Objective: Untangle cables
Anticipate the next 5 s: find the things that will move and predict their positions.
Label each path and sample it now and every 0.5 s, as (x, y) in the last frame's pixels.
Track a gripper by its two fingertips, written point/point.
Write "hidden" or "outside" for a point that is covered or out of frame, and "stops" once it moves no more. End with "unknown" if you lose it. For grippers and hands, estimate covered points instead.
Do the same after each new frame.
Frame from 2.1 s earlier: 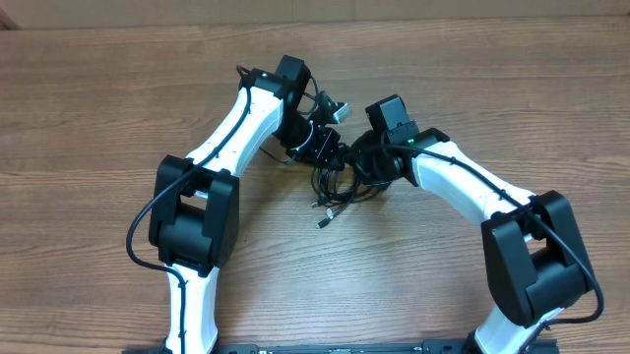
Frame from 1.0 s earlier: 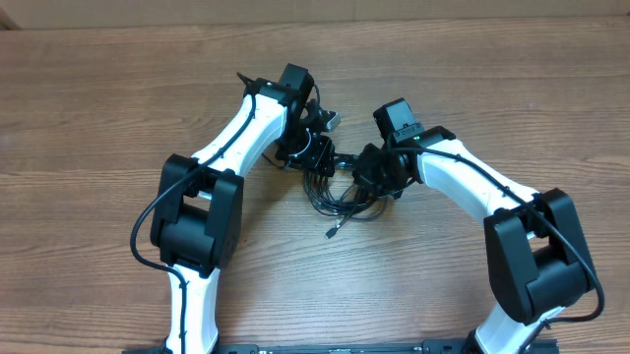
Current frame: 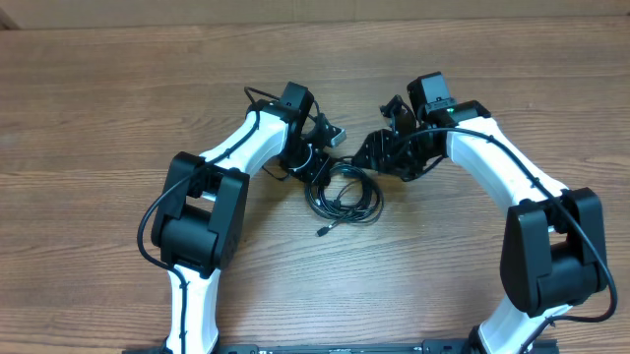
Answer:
black cable: (345, 196) (347, 199) (349, 202) (348, 198) (338, 190) (338, 189) (339, 188) (342, 178) (334, 163) (337, 167) (339, 168)
black USB cable: (343, 194) (345, 196) (348, 199) (345, 192) (333, 180) (333, 180) (333, 180) (333, 163) (327, 148) (332, 154) (334, 157)
robot's left gripper: (327, 181)/(327, 181) (334, 180)/(335, 180) (342, 181)/(343, 181) (339, 170)/(340, 170) (322, 166)/(323, 166) (318, 167)/(321, 166) (318, 167)/(321, 167) (322, 149)/(323, 149) (315, 131)/(315, 131) (324, 136)/(324, 136) (329, 142)/(329, 142)
robot's right gripper: (355, 166)/(375, 170) (364, 189)/(377, 186) (369, 190)/(377, 188) (377, 201)/(377, 201) (378, 205)/(379, 205) (372, 191)/(388, 190) (380, 194)/(396, 194) (397, 251)/(415, 253) (366, 204)/(382, 205) (350, 171)/(367, 174) (351, 159)/(364, 163)

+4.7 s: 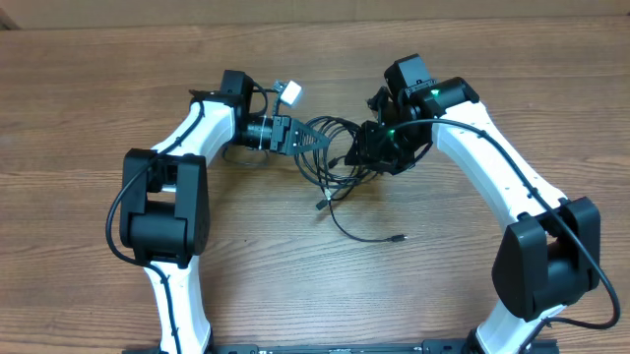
robot's right gripper: (349, 164)/(365, 168) (352, 155)/(364, 160) (356, 157)/(369, 169) (364, 156)/(372, 170) (369, 163)/(369, 164) (366, 162)/(373, 170) (355, 156)/(364, 174) (362, 160)/(366, 170) (363, 160)/(363, 160) (386, 154)/(386, 154) (390, 168)/(401, 173)

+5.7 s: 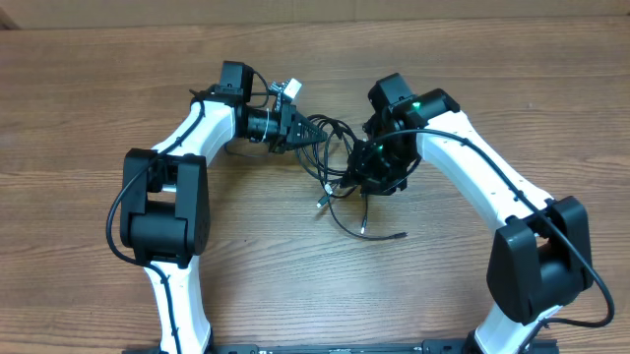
black cable: (337, 166) (337, 166) (337, 166) (337, 166) (337, 165) (337, 164) (338, 163) (338, 169) (342, 173) (345, 174) (347, 178)
black USB cable: (335, 160) (335, 160) (335, 160) (335, 160) (335, 159) (336, 157) (337, 155) (336, 160) (341, 165) (345, 165) (346, 170)
robot's left gripper: (326, 136)/(326, 136) (326, 135)/(326, 135) (326, 135)/(326, 135) (326, 135)/(326, 135) (328, 134)/(328, 134) (328, 134)/(328, 134) (328, 134)/(328, 134) (328, 141)/(328, 141) (341, 148)/(341, 148) stops
robot's right gripper: (345, 187)/(360, 192) (343, 184)/(354, 189) (345, 197)/(345, 197) (335, 197)/(348, 202) (338, 187)/(343, 189) (345, 184)/(348, 185) (348, 180)/(348, 181) (362, 155)/(362, 155) (361, 145)/(361, 145) (367, 153)/(367, 153) (355, 176)/(355, 176)

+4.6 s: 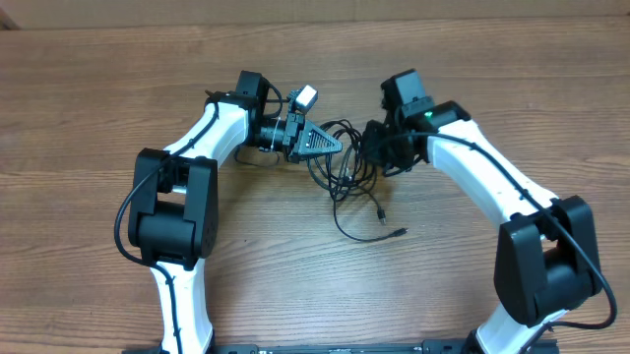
black cable: (345, 174) (348, 179) (348, 173) (346, 173) (345, 173) (345, 173) (347, 172) (348, 172) (348, 171) (350, 157) (337, 118)
black USB cable: (345, 165) (346, 171) (348, 165) (346, 165) (345, 164) (345, 164) (346, 163) (346, 163) (346, 162) (351, 153) (337, 116)
robot's left gripper: (342, 146)/(342, 146) (344, 148)/(344, 148) (343, 146)/(343, 146) (343, 146)/(343, 146) (343, 146)/(343, 146) (343, 146)/(343, 146) (343, 146)/(343, 146) (343, 145)/(343, 145) (343, 145)/(343, 145) (338, 147)/(338, 146) (291, 130)/(291, 130)
robot's right gripper: (363, 159)/(363, 159) (358, 177)/(358, 177) (362, 152)/(375, 156) (364, 184)/(364, 184) (342, 190)/(342, 190) (364, 179)/(364, 179) (368, 153)/(375, 157) (360, 148)/(371, 157) (345, 159)/(345, 159) (391, 112)/(391, 112) (424, 61)/(424, 61)

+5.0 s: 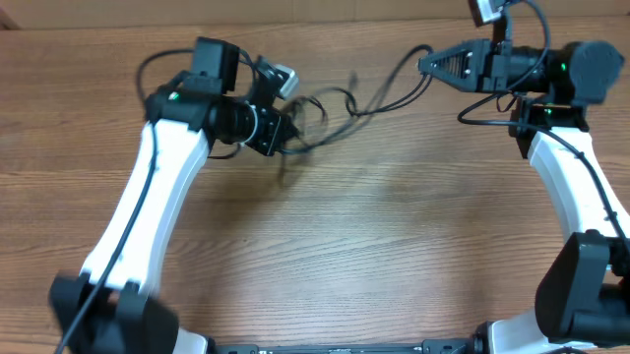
black cable: (337, 118) (335, 118) (340, 139) (345, 160) (349, 181) (354, 181) (352, 181) (350, 181) (338, 179) (320, 170) (299, 156)
black USB cable: (337, 116) (336, 115) (340, 136) (345, 157) (349, 178) (353, 178) (351, 178) (349, 178) (337, 176) (320, 168) (299, 156)
robot's left gripper: (291, 130)/(291, 130) (275, 128)/(275, 128) (309, 144)/(310, 144) (315, 163)/(323, 166) (315, 161)/(327, 164) (316, 154)/(330, 158) (316, 154)/(331, 159) (315, 156)/(329, 160) (314, 160)/(321, 162) (303, 160)/(303, 160) (242, 137)/(273, 128)
robot's right gripper: (424, 61)/(424, 61) (433, 61)/(433, 61) (399, 110)/(399, 110) (387, 179)/(387, 179) (395, 219)/(395, 219) (414, 215)/(445, 231) (377, 176)/(405, 180) (342, 203)/(361, 201) (367, 212)/(367, 212) (364, 151)/(364, 151) (428, 142)/(428, 142)

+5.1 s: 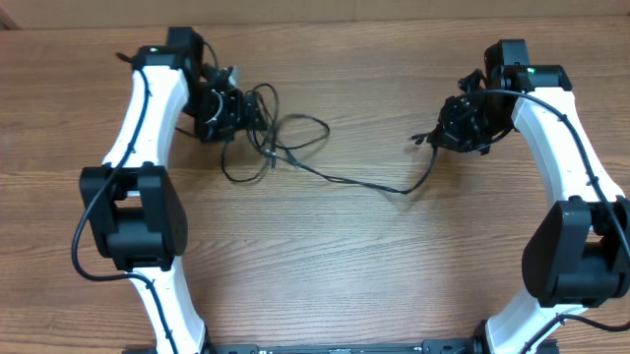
black USB cable: (295, 153) (292, 153) (290, 154) (293, 154) (297, 158) (300, 162) (299, 163) (296, 165) stops
robot's left gripper: (235, 139)/(265, 128) (215, 128)/(256, 115) (232, 107)/(271, 93) (241, 152)/(285, 144) (238, 169)/(281, 157) (245, 167)/(288, 156) (261, 162)/(305, 155) (256, 167)/(301, 162) (258, 160)/(302, 153) (260, 161)/(304, 154) (269, 159)/(312, 153)
robot's right gripper: (432, 142)/(432, 142) (448, 140)/(448, 140) (451, 138)/(451, 138) (431, 129)/(431, 129) (444, 117)/(460, 131) (459, 122)/(496, 149) (392, 157)/(423, 179) (403, 132)/(436, 153) (423, 132)/(458, 153) stops

